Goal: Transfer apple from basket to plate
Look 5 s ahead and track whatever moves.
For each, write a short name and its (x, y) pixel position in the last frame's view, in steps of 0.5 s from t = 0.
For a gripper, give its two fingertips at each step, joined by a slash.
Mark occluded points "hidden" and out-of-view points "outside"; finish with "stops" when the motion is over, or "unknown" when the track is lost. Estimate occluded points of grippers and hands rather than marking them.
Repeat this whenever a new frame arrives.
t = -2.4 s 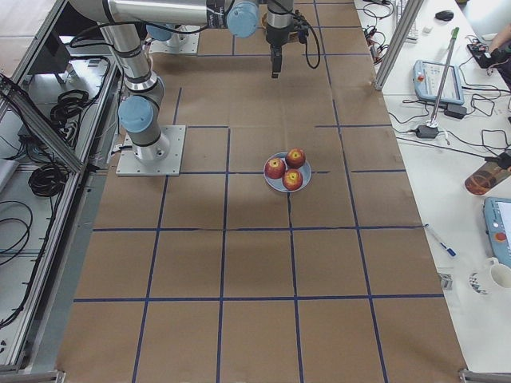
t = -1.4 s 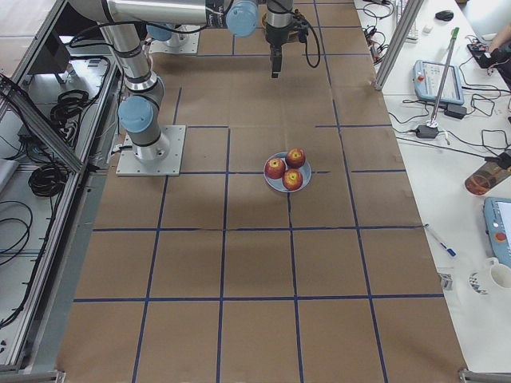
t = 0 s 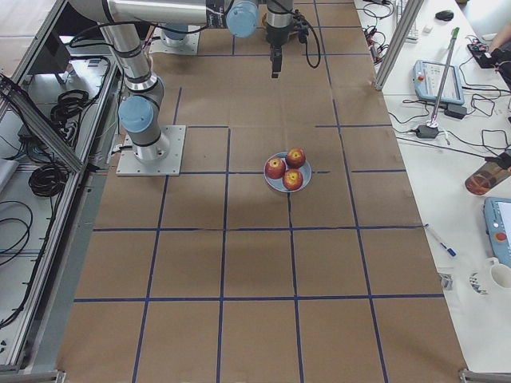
red-yellow apple: hidden hidden hidden hidden hidden hidden hidden (291, 40) (290, 50) (289, 69) (288, 78)
robot's left gripper: outside/(274, 6) (284, 8)/(277, 16) (283, 14)/(276, 21) (283, 21)/(276, 28) (283, 25)/(278, 30) (284, 21)/(281, 26) (287, 16)/(284, 21) (289, 27)/(288, 34) (287, 56)/(287, 64) (287, 74)/(286, 81) (286, 78)/(285, 86)

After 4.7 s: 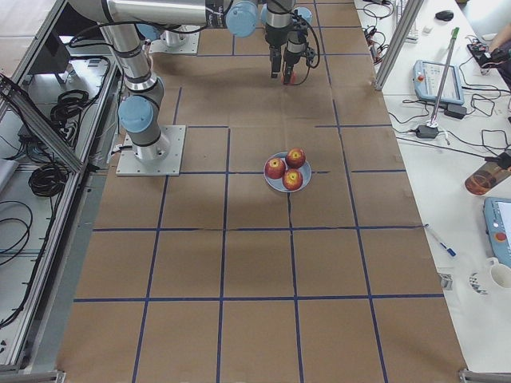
robot's left gripper: (287, 77)/(286, 84) (285, 79)/(284, 86) (284, 79)/(283, 88) (286, 76)/(285, 86) (292, 42)/(291, 54) outside/(286, 8) outside stops
robot's right gripper: (273, 61)/(274, 78) (273, 61)/(274, 78) (273, 62)/(274, 78) (273, 62)/(274, 78) (273, 62)/(274, 78) (274, 61)/(274, 78) (279, 57)/(278, 72) (285, 54)/(284, 67) (289, 63)/(288, 77) (289, 72)/(288, 84) (284, 79)/(283, 91)

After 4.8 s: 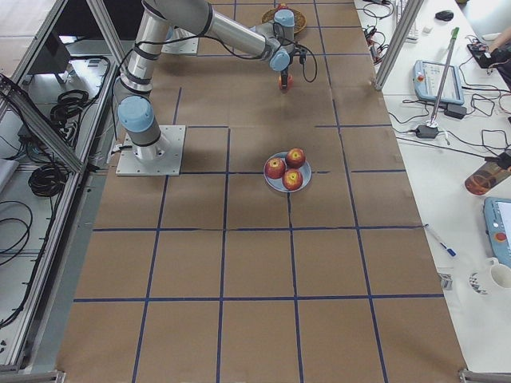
red-yellow apple: (285, 81) (290, 79) (294, 77) (298, 82) (298, 111) (299, 139) (293, 150) (290, 157) stops
robot's right gripper: (285, 77)/(284, 89) (285, 80)/(285, 91) (289, 81)/(289, 88) (299, 76)/(299, 85) (302, 100)/(305, 109) (296, 137)/(300, 148) (288, 154)/(291, 166) (288, 156)/(290, 168) (288, 157)/(291, 169) (289, 150)/(293, 168) (290, 122)/(294, 140)

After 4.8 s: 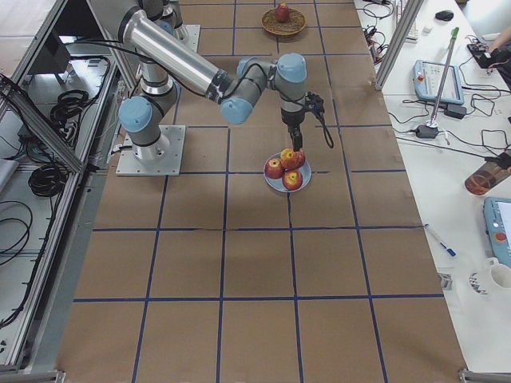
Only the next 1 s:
robot's right gripper: (291, 133)/(296, 151) (285, 94)/(285, 113) (277, 60)/(276, 76)

